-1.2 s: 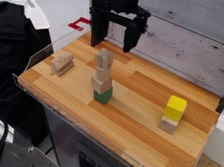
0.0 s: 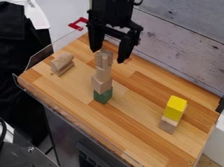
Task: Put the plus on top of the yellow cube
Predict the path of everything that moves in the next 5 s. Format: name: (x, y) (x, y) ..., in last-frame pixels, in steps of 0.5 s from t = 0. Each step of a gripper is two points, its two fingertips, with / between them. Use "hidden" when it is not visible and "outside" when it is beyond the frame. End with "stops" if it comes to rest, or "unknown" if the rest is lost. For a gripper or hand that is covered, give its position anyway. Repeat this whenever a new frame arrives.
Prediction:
wooden plus-shaped block: (104, 59) (103, 59) (98, 57) (114, 54) (133, 60) (154, 80) (176, 100) (181, 99) (182, 101) (180, 100) (179, 100)
black robot gripper: (94, 52)/(120, 63) (88, 57)/(110, 65) (86, 61)/(103, 66) (104, 58)/(120, 64) (122, 64)/(139, 71) (143, 83)/(161, 91) (163, 101)/(182, 112) (169, 101)/(187, 111) (170, 102)/(188, 112) (168, 102)/(185, 111) (154, 90)/(176, 100)

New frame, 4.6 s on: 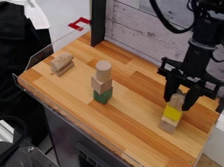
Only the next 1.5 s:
black robot gripper: (167, 101)/(184, 111) (151, 88)/(173, 97) (136, 74)/(162, 83) (123, 63)/(153, 73)

